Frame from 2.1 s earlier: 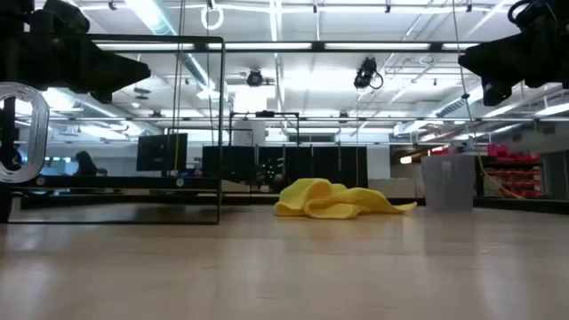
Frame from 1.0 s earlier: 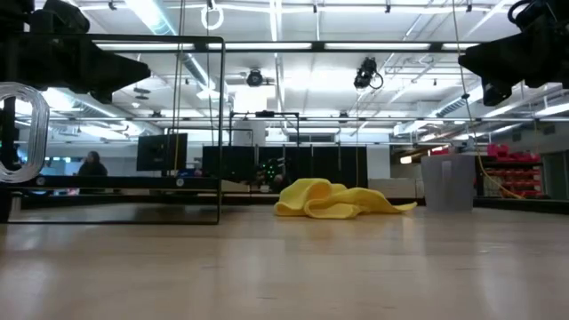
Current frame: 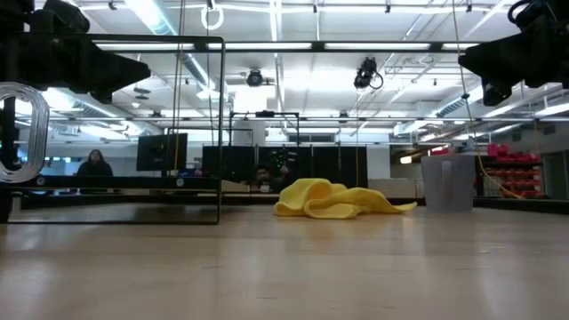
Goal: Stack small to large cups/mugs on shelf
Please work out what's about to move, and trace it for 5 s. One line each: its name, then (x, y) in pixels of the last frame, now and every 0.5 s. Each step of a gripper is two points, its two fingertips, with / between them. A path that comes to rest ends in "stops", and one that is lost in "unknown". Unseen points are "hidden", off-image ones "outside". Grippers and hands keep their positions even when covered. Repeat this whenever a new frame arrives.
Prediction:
robot's left gripper: (150, 74)/(148, 71) (150, 75)/(147, 70) (150, 74)/(148, 69) (148, 42)/(145, 32) (146, 33)/(142, 23) (146, 33)/(142, 23) (146, 33)/(143, 23) (146, 33)/(143, 24) (147, 40)/(144, 30) stops
robot's right gripper: (464, 57)/(457, 64) (464, 57)/(457, 64) (469, 3)/(461, 14) outside outside/(467, 3) (474, 24)/(483, 36) (482, 45)/(494, 54) (481, 48)/(493, 56) (480, 48)/(494, 56) stops

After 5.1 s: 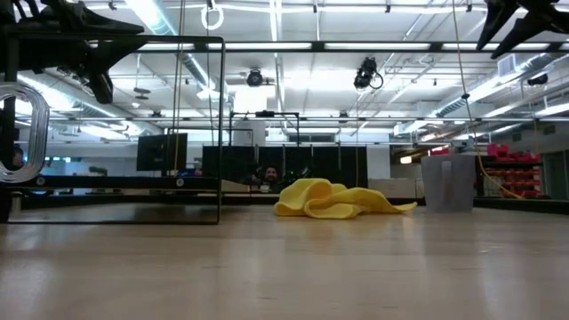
white mug: (448, 182) (448, 182) (448, 182) (448, 182) (448, 182) (448, 182) (448, 177) (445, 151) (442, 126) (438, 111) (426, 142)
robot's right gripper: (478, 52)/(493, 60) (478, 63)/(495, 69) (480, 90)/(497, 91) (453, 114)/(468, 114) (452, 128)/(467, 127) (460, 154)/(475, 153) (456, 173)/(470, 174) (454, 174)/(455, 174) (443, 149)/(444, 149) (440, 103)/(440, 104) (422, 136)/(421, 137)

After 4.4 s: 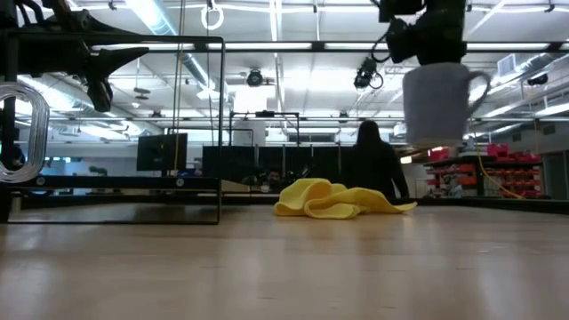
white mug: (440, 105) (428, 136) (417, 167) (400, 173) (387, 175) (382, 175) stops
robot's left gripper: (149, 51)/(146, 41) (149, 51)/(146, 41) (149, 51)/(146, 41) (149, 53)/(147, 43) (149, 55)/(147, 44) (150, 54)/(146, 39) (168, 33)/(166, 17) outside (298, 28)/(302, 14) (332, 88)/(341, 76) (335, 140)/(345, 131)
robot's right gripper: (437, 104)/(438, 104) (434, 130)/(433, 131) (402, 159)/(401, 159) (378, 159)/(377, 159) (373, 159)/(371, 160) (367, 155)/(366, 157) (366, 98)/(368, 105) (417, 49)/(421, 59) (483, 9)/(484, 22) (536, 53)/(537, 62) (543, 80)/(545, 88)

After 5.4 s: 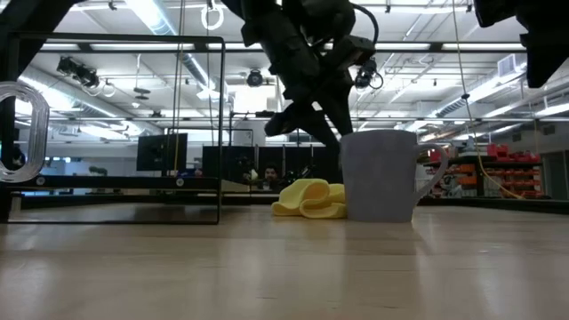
white mug: (384, 176) (383, 175) (385, 163) (368, 131) (318, 101) (258, 119) (212, 127) (210, 147) (210, 150) (210, 154) (207, 157)
robot's left gripper: (340, 150)/(351, 142) (343, 160)/(353, 153) (344, 159)/(348, 156) (367, 112)/(369, 110) (278, 84)/(280, 83) (239, 108)/(240, 108) (198, 113)/(199, 113) (192, 132)/(194, 132) (191, 140)/(193, 140) (189, 140)/(191, 140) (185, 147)/(187, 146)
robot's right gripper: (535, 81)/(537, 88) (534, 89)/(536, 95) (533, 88)/(534, 95) (535, 88)/(536, 94) (538, 65)/(539, 75) (524, 64)/(524, 74) (503, 67)/(504, 74) (493, 66)/(494, 72) (489, 62)/(490, 69) stops

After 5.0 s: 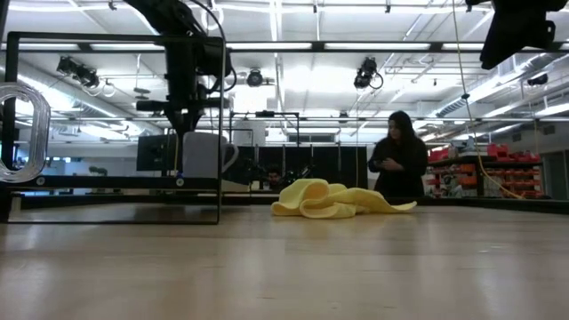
robot's left gripper: (185, 147)/(187, 146) (183, 150)/(194, 149) (182, 126)/(196, 124) (217, 70)/(227, 61) (223, 46)/(232, 33) (223, 46)/(231, 33) (223, 46)/(231, 33) (223, 46)/(231, 33) (223, 46)/(231, 33) (223, 45)/(231, 34) (239, 33)/(246, 21)
robot's right gripper: (485, 63)/(487, 69) (485, 63)/(487, 69) (485, 63)/(487, 69) outside outside outside outside outside outside outside (437, 137)/(437, 137)

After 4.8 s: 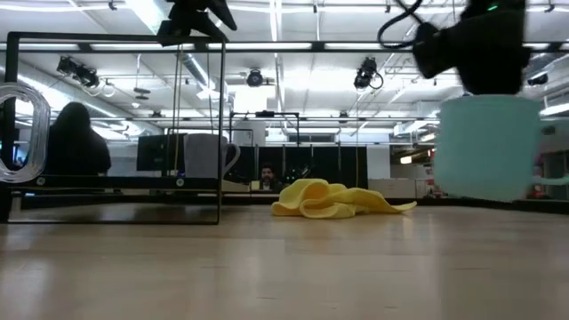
mint green mug: (494, 148) (418, 152) (414, 170) (409, 178) (404, 178) (402, 179) (402, 179) (402, 179) (401, 179) (392, 179) (380, 179)
robot's left gripper: (228, 42)/(235, 31) (243, 37)/(250, 24) (249, 43)/(256, 31) (249, 44)/(256, 32) (249, 44)/(256, 32) (264, 31)/(271, 18) (329, 50)/(335, 38) (346, 75)/(352, 67) (363, 99)/(369, 93) (357, 109)/(363, 104) (352, 117)/(358, 112)
robot's right gripper: (486, 138)/(486, 138) (416, 143)/(416, 143) (414, 162)/(414, 162) (408, 163)/(408, 163) (399, 161)/(400, 163) (391, 103)/(394, 108) (477, 65)/(480, 71) (511, 122)/(515, 128) (468, 159)/(474, 164) (466, 156)/(471, 162) (437, 161)/(442, 166)

